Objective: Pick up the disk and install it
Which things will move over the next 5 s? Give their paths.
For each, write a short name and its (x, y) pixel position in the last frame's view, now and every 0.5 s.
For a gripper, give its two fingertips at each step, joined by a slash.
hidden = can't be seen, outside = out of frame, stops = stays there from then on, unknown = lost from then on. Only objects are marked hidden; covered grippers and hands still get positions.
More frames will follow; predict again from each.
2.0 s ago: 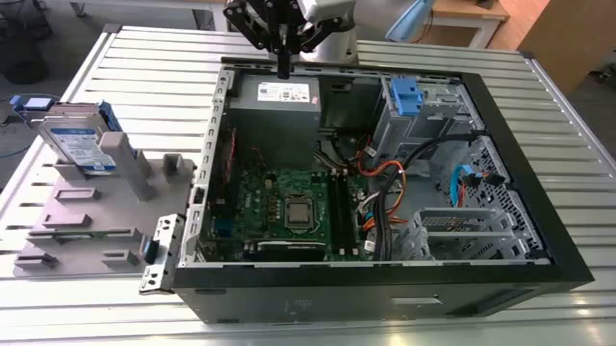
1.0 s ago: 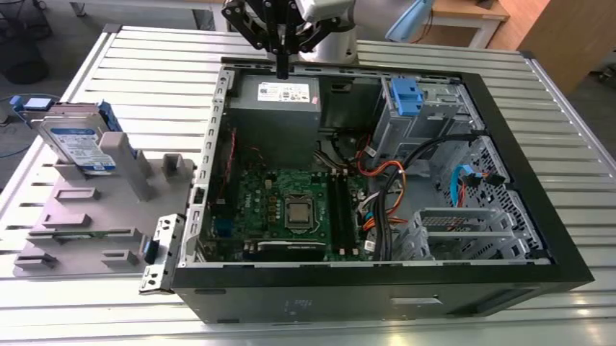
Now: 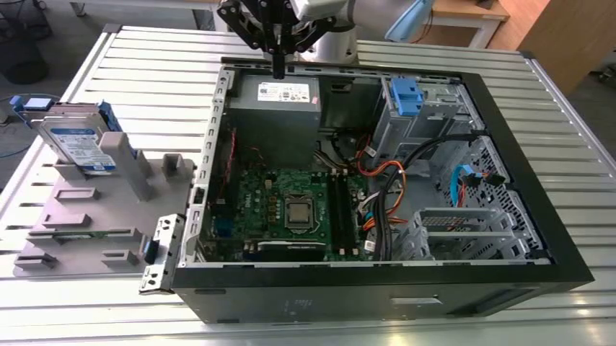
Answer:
gripper: (280, 80)/(280, 80) (277, 80)/(277, 80) (276, 80)/(276, 80) (275, 80)/(275, 80) (271, 80)/(271, 80) (266, 80)/(266, 80) (263, 80)/(262, 80) (259, 80)/(258, 80) (255, 80)/(254, 80) (251, 80)/(250, 80) (247, 80)/(246, 80)

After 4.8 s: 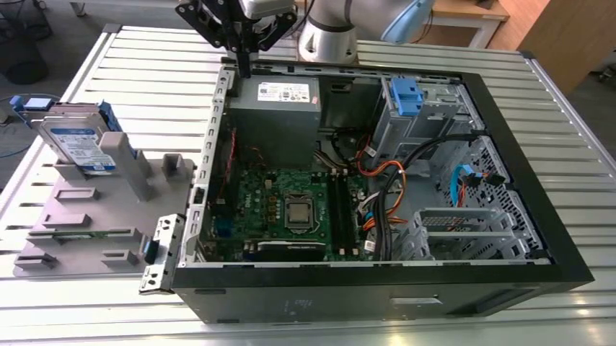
gripper: (248, 80)/(248, 80) (244, 80)/(244, 80) (241, 80)/(241, 80) (238, 80)/(237, 80) (235, 80)/(234, 80) (231, 80)/(230, 80) (226, 80)/(225, 80) (221, 80)/(220, 80) (214, 80)/(214, 80) (207, 80)/(207, 80) (199, 80)/(199, 80)

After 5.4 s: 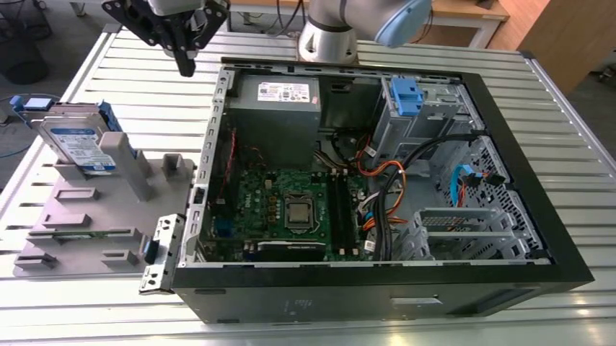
gripper: (192, 80)/(192, 80) (182, 81)/(182, 81) (172, 81)/(172, 81) (157, 82)/(157, 82) (142, 83)/(142, 83) (127, 85)/(126, 85) (112, 86)/(111, 86) (98, 87)/(97, 87) (84, 87)/(83, 87) (72, 88)/(71, 88) (66, 90)/(66, 90)

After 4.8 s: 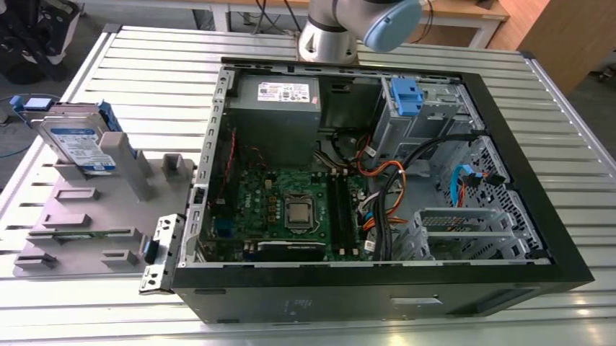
gripper: (68, 89)/(68, 89) (66, 90)/(65, 90) (65, 90)/(64, 90) (62, 91)/(61, 90) (62, 91)/(61, 91) (57, 93)/(57, 93) (59, 97)/(58, 97) (61, 101)/(60, 101) (63, 105)/(63, 105) (64, 108)/(64, 108) (65, 111)/(65, 111)

